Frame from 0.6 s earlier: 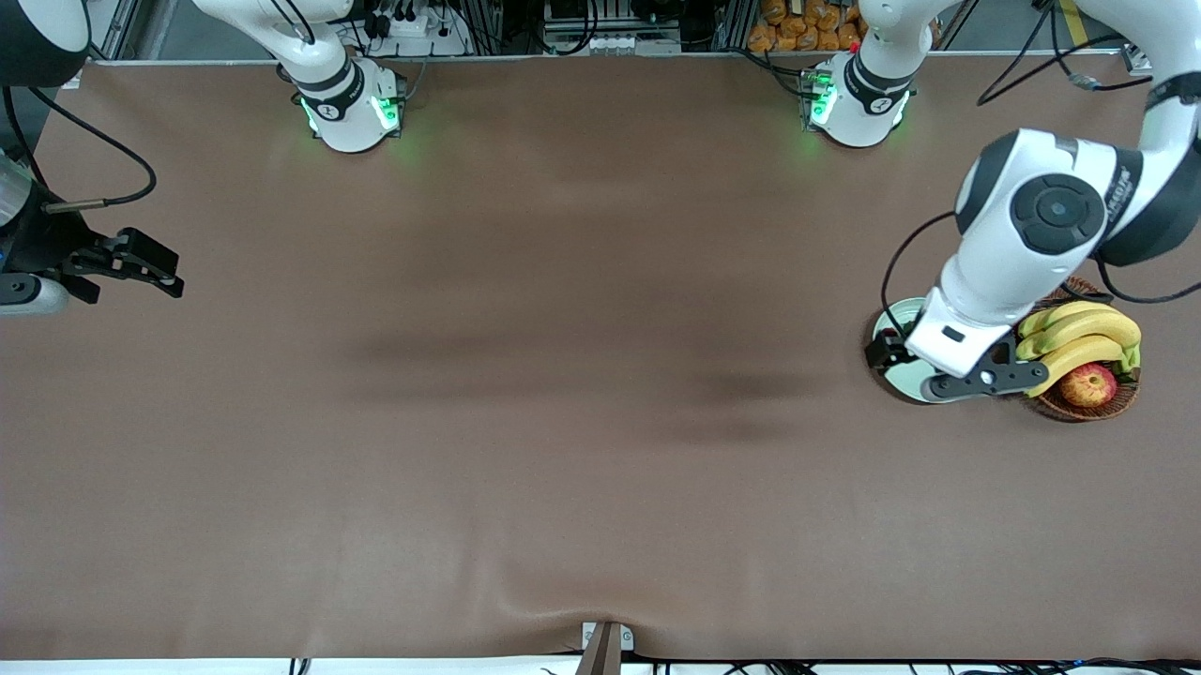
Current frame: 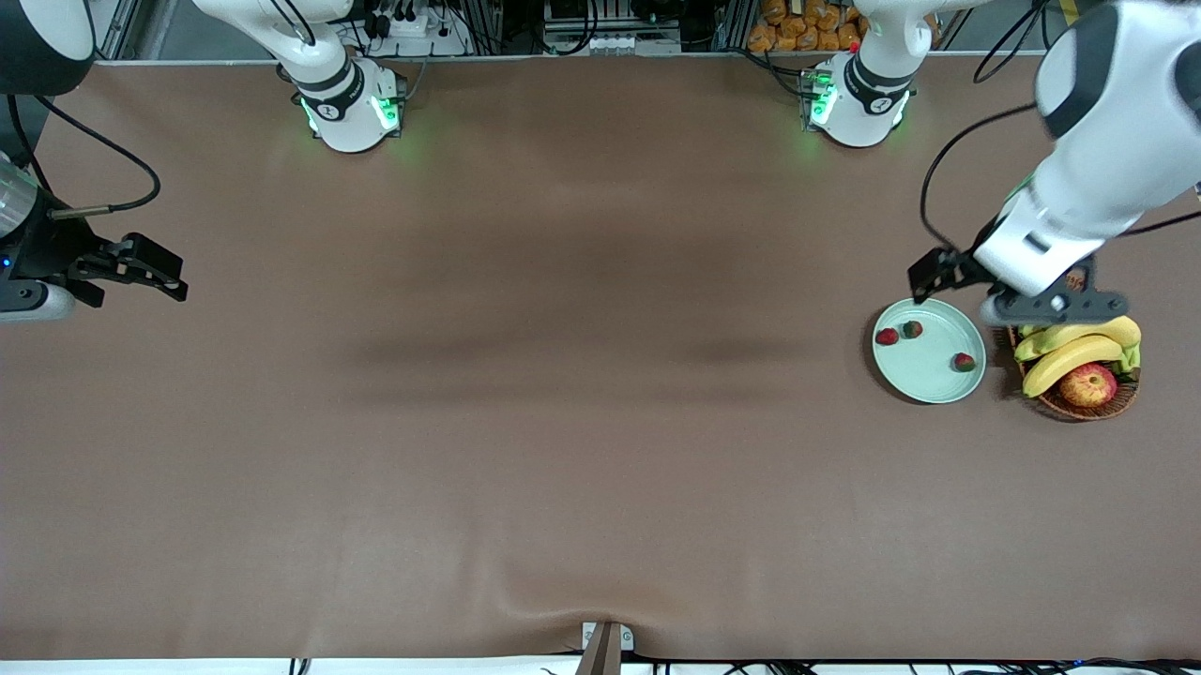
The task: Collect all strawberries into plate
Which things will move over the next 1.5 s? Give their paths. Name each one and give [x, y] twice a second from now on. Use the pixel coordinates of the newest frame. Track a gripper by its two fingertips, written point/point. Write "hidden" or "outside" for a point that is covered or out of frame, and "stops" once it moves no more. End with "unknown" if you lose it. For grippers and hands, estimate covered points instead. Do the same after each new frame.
robot's left gripper: [918, 299]/[987, 299] [941, 248]/[1016, 251] [944, 236]/[1021, 244] [959, 230]/[1039, 240]

